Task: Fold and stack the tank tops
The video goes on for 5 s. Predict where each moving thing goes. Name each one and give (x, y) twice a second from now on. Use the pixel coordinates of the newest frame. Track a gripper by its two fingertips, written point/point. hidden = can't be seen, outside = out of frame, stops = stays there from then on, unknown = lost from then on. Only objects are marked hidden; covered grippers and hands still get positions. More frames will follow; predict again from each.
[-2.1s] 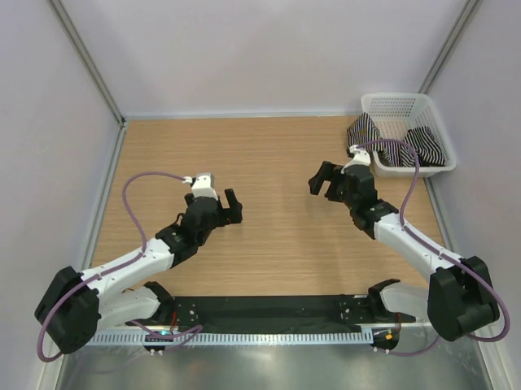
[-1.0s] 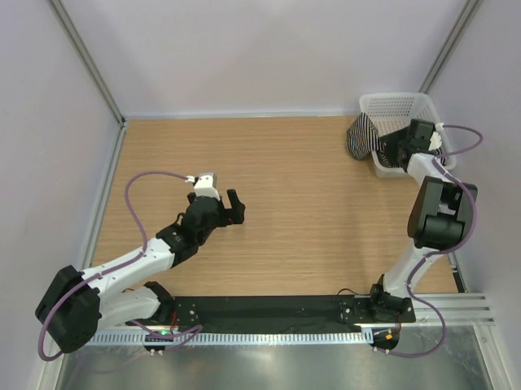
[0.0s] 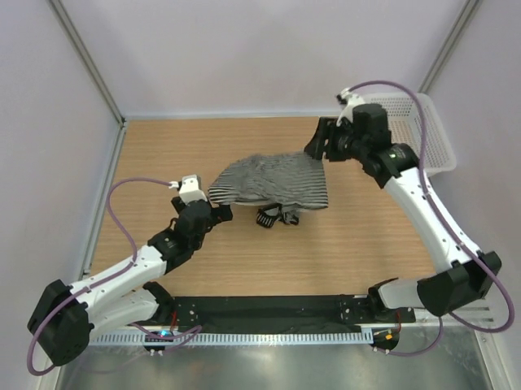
black-and-white striped tank top: (274, 185) (270, 208) (267, 218) (268, 218) (271, 215) (282, 206) (301, 199) (300, 209) (287, 225) stops
robot's left gripper: (200, 205)/(227, 200) (199, 209)/(227, 203) (172, 217)/(191, 199) (171, 218)/(188, 199) (172, 220)/(188, 200) (195, 221)/(214, 207) (215, 203)/(236, 193) (255, 163)/(272, 154) (240, 183)/(257, 170) (227, 194)/(241, 184) (226, 202)/(236, 196)
robot's right gripper: (306, 149)/(323, 149) (301, 200)/(313, 199) (247, 252)/(258, 246) (225, 266)/(237, 257) (229, 260)/(229, 260) (301, 181)/(301, 181) (342, 177)/(342, 177) (312, 201)/(312, 201) (278, 254)/(278, 254) (290, 245)/(290, 245) (291, 242)/(291, 242)

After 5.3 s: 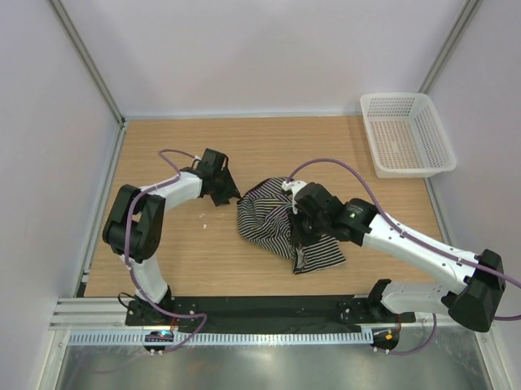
black-and-white striped tank top: (287, 225) (288, 222) (289, 219) (250, 168) (236, 157) (251, 187) (270, 201) (284, 191) stops
robot's left gripper: (230, 202)/(240, 197) (239, 201)/(244, 199) (235, 198)/(235, 198) (195, 125)/(195, 125) (142, 121)/(142, 121) (169, 116)/(169, 116) (219, 159)/(232, 148) (206, 145)/(224, 134) (224, 177)/(238, 176) (226, 185)/(232, 185) (217, 180)/(217, 180)
robot's right gripper: (292, 241)/(292, 241) (293, 241)/(293, 241) (308, 222)/(308, 222) (307, 132)/(307, 132) (325, 118)/(325, 118) (317, 117)/(317, 117) (316, 132)/(329, 138) (327, 143)/(334, 146) (320, 185)/(325, 187) (310, 193)/(315, 195) (312, 195)/(317, 197)

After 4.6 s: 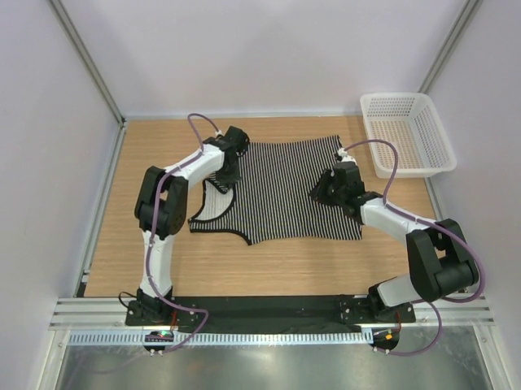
robot's left gripper: (228, 186)/(229, 186) (208, 172)/(208, 172) (184, 163)/(198, 149) (191, 177)/(214, 162) (206, 202)/(227, 188) (235, 237)/(254, 229) (243, 246)/(261, 239) (243, 244)/(259, 238) (248, 245)/(260, 241) (256, 243)/(256, 243) (235, 236)/(236, 236)
robot's right gripper: (311, 193)/(316, 195) (312, 196)/(316, 198) (312, 198)/(317, 200) (322, 185)/(342, 193) (345, 204)/(360, 213) (358, 226)/(363, 230) (354, 234)/(361, 240) (361, 237)/(361, 237) (362, 237)/(362, 237) (362, 236)/(362, 236) (347, 237)/(347, 237)

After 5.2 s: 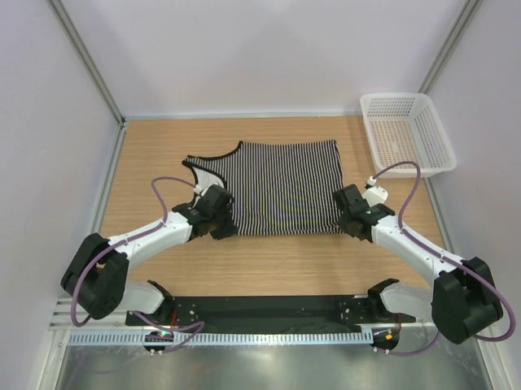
black-and-white striped tank top: (273, 188) (273, 182) (272, 179) (272, 178) (272, 176) (271, 175) stops
robot's left gripper: (236, 232)/(236, 232) (237, 207)/(237, 207) (238, 196)/(238, 196) (237, 185)/(238, 185) (240, 182)/(240, 182) (230, 179)/(238, 175) (223, 170)/(232, 166) (243, 180)/(243, 180) (241, 177)/(241, 177) (235, 175)/(240, 173) (225, 136)/(236, 132)
robot's right gripper: (347, 226)/(347, 226) (347, 201)/(347, 201) (345, 184)/(345, 184) (344, 177)/(344, 177) (344, 174)/(344, 174) (336, 165)/(349, 174) (339, 163)/(350, 170) (337, 173)/(337, 173) (338, 174)/(338, 174) (340, 171)/(340, 171) (332, 137)/(342, 141)

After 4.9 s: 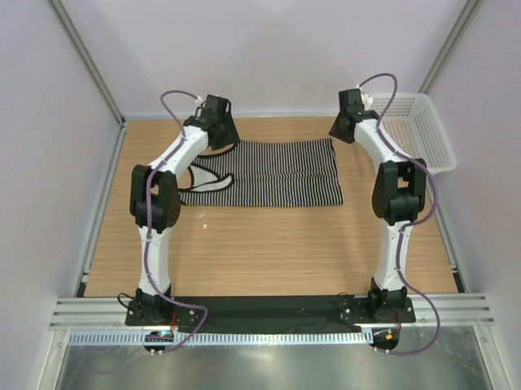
robot's left gripper: (225, 146)/(237, 142) (227, 146)/(238, 143) (229, 141)/(240, 137) (232, 139)/(242, 136) (239, 139)/(240, 139) (238, 140)/(238, 140) (235, 142)/(235, 142) (235, 152)/(235, 152) (234, 140)/(234, 140) (235, 142)/(235, 142) (236, 158)/(236, 158)
robot's right gripper: (335, 137)/(342, 140) (327, 141)/(338, 145) (326, 140)/(333, 143) (328, 140)/(328, 141) (327, 140)/(327, 140) (328, 141)/(328, 141) (330, 141)/(330, 141) (330, 149)/(330, 149) (332, 131)/(332, 131) (330, 144)/(330, 144) (332, 145)/(332, 145)

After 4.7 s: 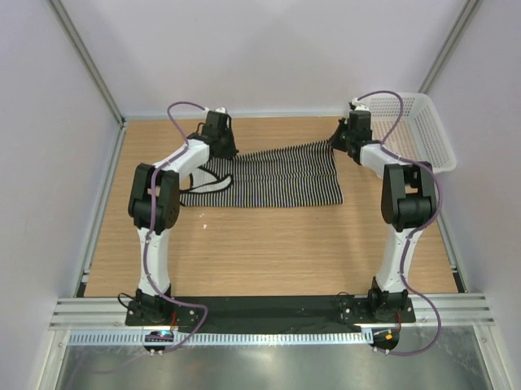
black-and-white striped tank top: (268, 178) (266, 180) (265, 183) (265, 184) (265, 185) (264, 188) (264, 190) (264, 190) (263, 190) (261, 191) (256, 192)
robot's left gripper: (236, 153)/(236, 153) (237, 157)/(237, 157) (236, 166)/(236, 166) (235, 169)/(236, 169) (237, 172)/(237, 172) (235, 177)/(235, 177) (235, 199)/(237, 198) (232, 196)/(241, 194) (242, 189)/(247, 187) (239, 195)/(242, 194) (229, 194)/(232, 192)
robot's right gripper: (331, 141)/(331, 141) (335, 149)/(335, 149) (337, 151)/(337, 151) (337, 160)/(337, 160) (339, 166)/(339, 166) (338, 171)/(338, 171) (339, 187)/(340, 188) (340, 186)/(345, 189) (333, 186)/(333, 186) (324, 195)/(324, 195) (320, 216)/(320, 216)

